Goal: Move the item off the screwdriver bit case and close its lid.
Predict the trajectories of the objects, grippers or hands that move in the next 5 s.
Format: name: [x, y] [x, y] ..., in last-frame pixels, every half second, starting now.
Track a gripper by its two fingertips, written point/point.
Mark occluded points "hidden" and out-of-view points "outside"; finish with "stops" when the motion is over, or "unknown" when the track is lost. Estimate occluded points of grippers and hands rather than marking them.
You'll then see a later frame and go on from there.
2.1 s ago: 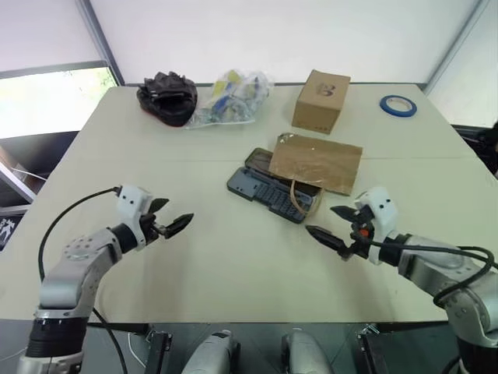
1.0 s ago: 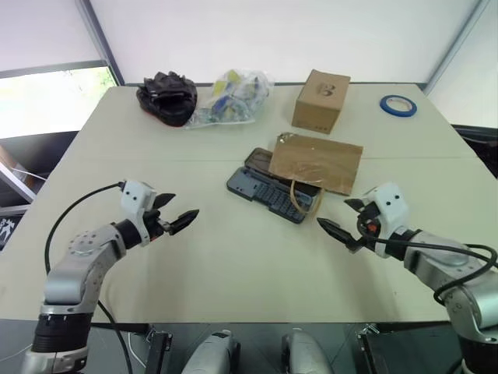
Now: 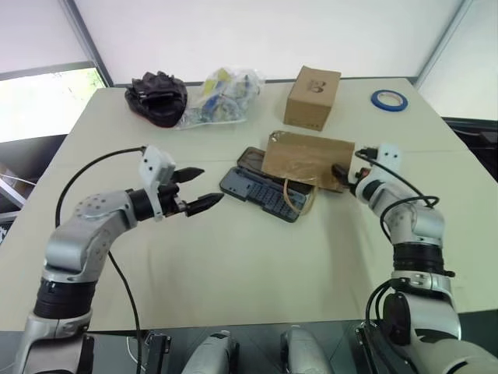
brown paper bag: [307, 161] [303, 159] [299, 157] [298, 157] [298, 157] [298, 156] [294, 154] [308, 147] [393, 143] [439, 162] [434, 178]
left gripper: [225, 194]/[205, 170] [221, 198]/[200, 177] [217, 199]/[195, 179] [219, 203]/[198, 183] [218, 205]/[196, 185] [220, 209]/[197, 189] [220, 209]/[197, 189] [222, 209]/[199, 189] [231, 207]/[210, 184] stops
right gripper: [333, 164]/[357, 162] [335, 159]/[356, 158] [341, 146]/[362, 149] [322, 146]/[340, 152] [317, 152]/[335, 157] [321, 149]/[340, 153] [314, 152]/[326, 157] [336, 146]/[341, 149] [411, 138]/[417, 137] [448, 162]/[458, 161] [440, 166]/[466, 163]

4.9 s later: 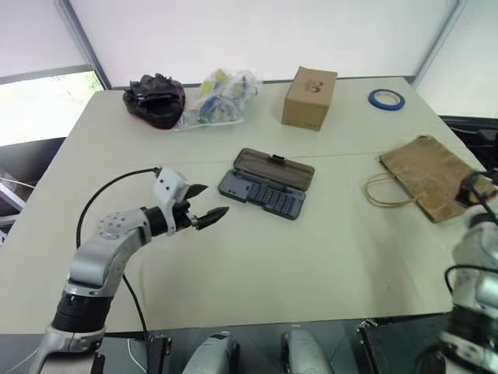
screwdriver bit case: [267, 184] [262, 184] [265, 184] [264, 187] [264, 209] [260, 233] [256, 238] stops
left gripper: [230, 207]/[209, 186] [224, 203]/[204, 181] [217, 202]/[196, 179] [218, 201]/[194, 179] [217, 202]/[195, 180] [219, 204]/[197, 181] [220, 203]/[197, 181] [222, 218]/[204, 198] [224, 243]/[216, 230] [223, 252]/[221, 249] [226, 251]/[224, 248]
right gripper: [461, 185]/[482, 181] [364, 121]/[396, 121] [299, 172]/[314, 166] [298, 171]/[303, 170] [299, 180]/[302, 180] [299, 197]/[301, 201] [292, 205]/[302, 202] [293, 199]/[315, 187] [300, 186]/[322, 175] [293, 191]/[314, 178] [277, 207]/[291, 192]

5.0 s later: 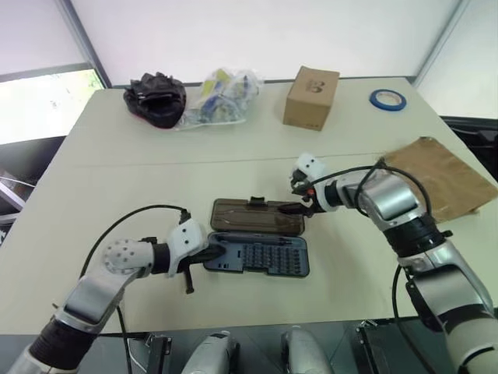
screwdriver bit case: [257, 238] [251, 237] [251, 233] [251, 229] [251, 225] [251, 224] [260, 223] [261, 242] stops
left gripper: [226, 251]/[224, 248] [230, 249]/[228, 245] [226, 232]/[224, 229] [220, 212]/[218, 209] [198, 164]/[196, 161] [213, 200]/[212, 197] [224, 195]/[223, 192] [236, 252]/[236, 249] [247, 182]/[247, 180] [252, 198]/[252, 195] [257, 213]/[258, 210]
right gripper: [277, 207]/[291, 192] [280, 205]/[285, 199] [282, 199]/[285, 197] [284, 191]/[287, 193] [285, 185]/[287, 189] [286, 185]/[288, 189] [273, 178]/[288, 136] [313, 139]/[338, 120] [272, 243]/[280, 227] [264, 249]/[271, 237] [257, 256]/[261, 248]

